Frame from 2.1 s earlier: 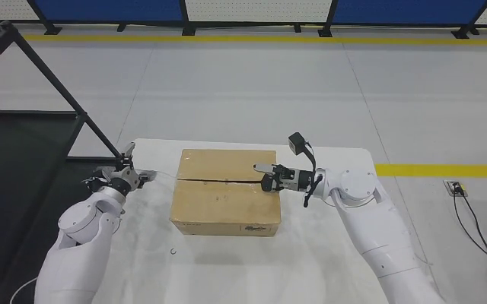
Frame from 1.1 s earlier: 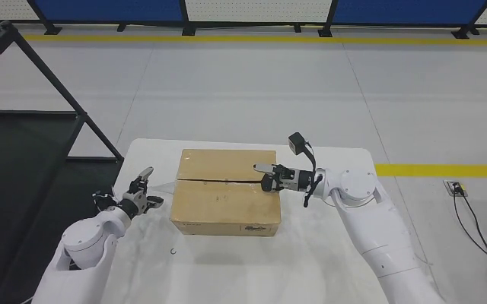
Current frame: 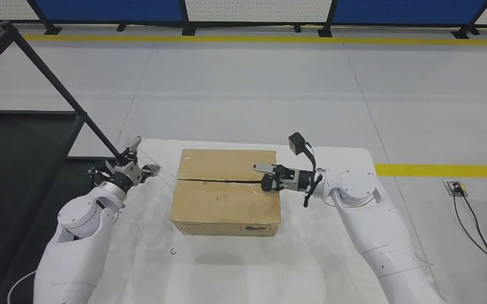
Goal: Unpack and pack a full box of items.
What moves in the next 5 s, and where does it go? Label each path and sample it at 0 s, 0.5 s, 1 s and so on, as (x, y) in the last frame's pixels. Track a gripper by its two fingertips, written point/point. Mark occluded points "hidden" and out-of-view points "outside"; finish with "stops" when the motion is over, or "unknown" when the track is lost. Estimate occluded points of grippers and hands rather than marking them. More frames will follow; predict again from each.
clear tape strip: (156, 163) (145, 167) (143, 181) (142, 174) (137, 165) (128, 156) (120, 147) (111, 143) (108, 146) (133, 137) (158, 143)
robot's left gripper: (156, 167)/(137, 135) (152, 170)/(138, 141) (161, 183)/(153, 156) (162, 177)/(152, 148) (156, 166)/(138, 139) (153, 159)/(131, 133) (148, 153)/(125, 130) (146, 153)/(124, 131) (151, 151)/(132, 130) (161, 148)/(147, 128) (178, 150)/(172, 133)

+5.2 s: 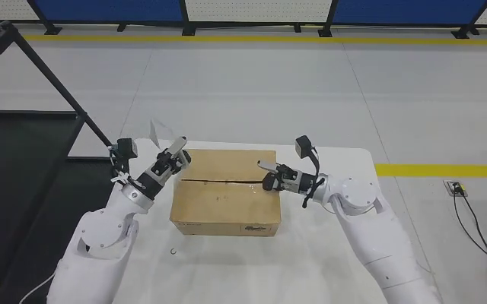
clear tape strip: (167, 145) (206, 158) (225, 166) (224, 166) (224, 166) (224, 166) (224, 166) (224, 166) (224, 166) (225, 169) (226, 170)
robot's left gripper: (184, 152)/(183, 137) (197, 154)/(204, 140) (209, 156)/(218, 143) (179, 158)/(187, 141) (173, 165)/(180, 147) (197, 155)/(211, 136) (203, 151)/(215, 131) (223, 148)/(239, 128) (234, 153)/(255, 137) (243, 155)/(265, 143) (249, 160)/(273, 151)
robot's right gripper: (259, 161)/(265, 181) (262, 159)/(267, 180) (263, 155)/(269, 176) (262, 162)/(269, 180) (261, 165)/(268, 182) (262, 165)/(268, 181) (267, 156)/(269, 176) (270, 153)/(271, 176) (276, 151)/(275, 175) (283, 149)/(279, 174) (288, 150)/(282, 175)

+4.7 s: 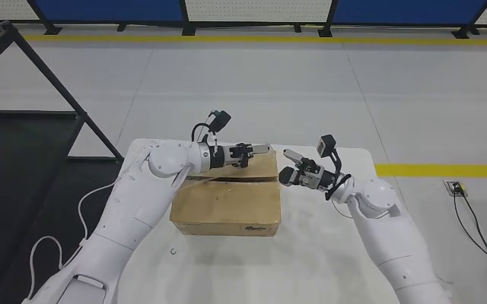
clear tape strip: (226, 169) (227, 170) (228, 170) (230, 169) (231, 169) (231, 172) (232, 176) (233, 179) stops
robot's left gripper: (246, 158)/(269, 147) (250, 160)/(273, 151) (236, 152)/(249, 139) (211, 158)/(215, 144) (191, 165)/(187, 150) (191, 167)/(190, 151) (196, 169)/(198, 152) (197, 169)/(199, 151) (196, 168)/(196, 149) (197, 170)/(199, 150) (198, 171)/(200, 151)
robot's right gripper: (285, 150)/(281, 175) (287, 149)/(282, 174) (282, 141)/(286, 163) (275, 132)/(287, 158) (277, 147)/(278, 150) (276, 157)/(277, 157) (279, 163)/(279, 163) (283, 165)/(283, 165) (282, 166)/(282, 166) (282, 167)/(282, 167) (285, 170)/(285, 170)

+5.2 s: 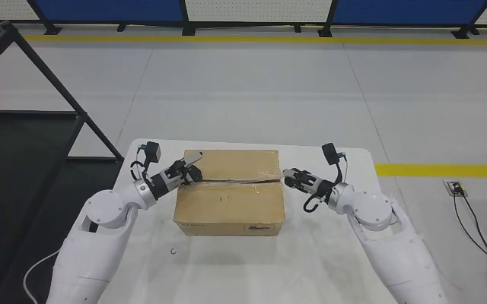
robot's left gripper: (198, 171)/(200, 152) (199, 172)/(201, 153) (197, 173)/(197, 154) (198, 173)/(197, 154) (196, 173)/(195, 155) (183, 172)/(176, 154) (157, 174)/(140, 160) (142, 181)/(119, 169) (122, 187)/(92, 178) (128, 189)/(99, 179) (131, 185)/(105, 174)
robot's right gripper: (282, 169)/(287, 174) (287, 157)/(299, 176) (277, 147)/(288, 164) (265, 153)/(281, 174) (255, 160)/(272, 179) (236, 163)/(254, 182) (215, 164)/(234, 183) (193, 164)/(213, 184) (173, 167)/(195, 187) (172, 161)/(193, 180) (196, 154)/(216, 174)

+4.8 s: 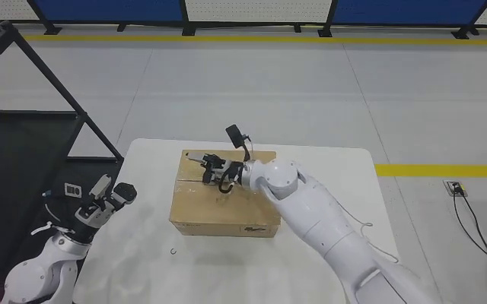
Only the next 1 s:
robot's left gripper: (132, 186)/(105, 176) (133, 183)/(107, 172) (143, 179)/(121, 167)
robot's right gripper: (187, 153)/(207, 174) (210, 157)/(229, 177) (250, 154)/(260, 176)

